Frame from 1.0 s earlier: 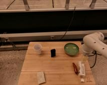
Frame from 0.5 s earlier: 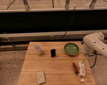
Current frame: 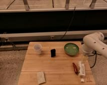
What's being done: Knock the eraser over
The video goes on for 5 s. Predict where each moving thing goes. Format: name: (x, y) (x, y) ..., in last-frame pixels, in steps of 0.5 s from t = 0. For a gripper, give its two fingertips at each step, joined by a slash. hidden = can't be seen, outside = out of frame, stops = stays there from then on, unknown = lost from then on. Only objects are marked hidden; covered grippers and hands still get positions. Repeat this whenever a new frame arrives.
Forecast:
robot's right gripper: (83, 61)/(80, 49) (83, 61)/(80, 49) (80, 57)/(76, 46) (78, 57)/(74, 46) (75, 57)/(71, 46) (72, 57)/(68, 46) (71, 57)/(67, 46) (70, 55)/(67, 47) (68, 52)/(67, 50) (63, 50)/(63, 50) (62, 50)/(62, 49)

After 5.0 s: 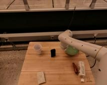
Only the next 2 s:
robot's right gripper: (62, 50)/(62, 49) (57, 49)/(57, 49) (55, 49)/(54, 48) (54, 49)/(54, 48) (53, 49)/(53, 48)

